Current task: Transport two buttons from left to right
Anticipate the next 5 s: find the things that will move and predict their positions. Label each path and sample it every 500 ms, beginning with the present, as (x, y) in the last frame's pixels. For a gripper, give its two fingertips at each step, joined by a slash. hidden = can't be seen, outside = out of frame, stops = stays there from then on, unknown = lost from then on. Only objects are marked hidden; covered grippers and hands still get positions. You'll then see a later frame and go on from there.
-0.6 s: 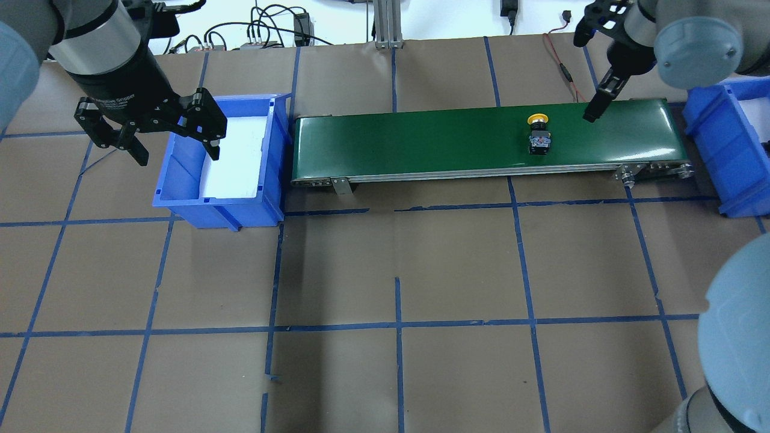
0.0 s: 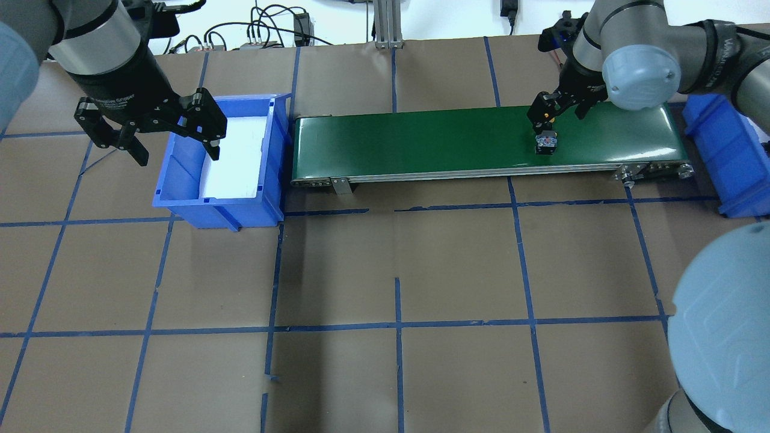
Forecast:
black push button with yellow cap: (545, 133) (551, 133) (557, 133) (562, 132) hidden hidden hidden hidden (755, 116) stops
robot's right gripper: (540, 130)/(578, 116) (533, 142)/(571, 132) (545, 146)/(575, 137) (559, 134)/(579, 128) (645, 113)/(668, 107) outside outside outside (763, 114)/outside outside outside

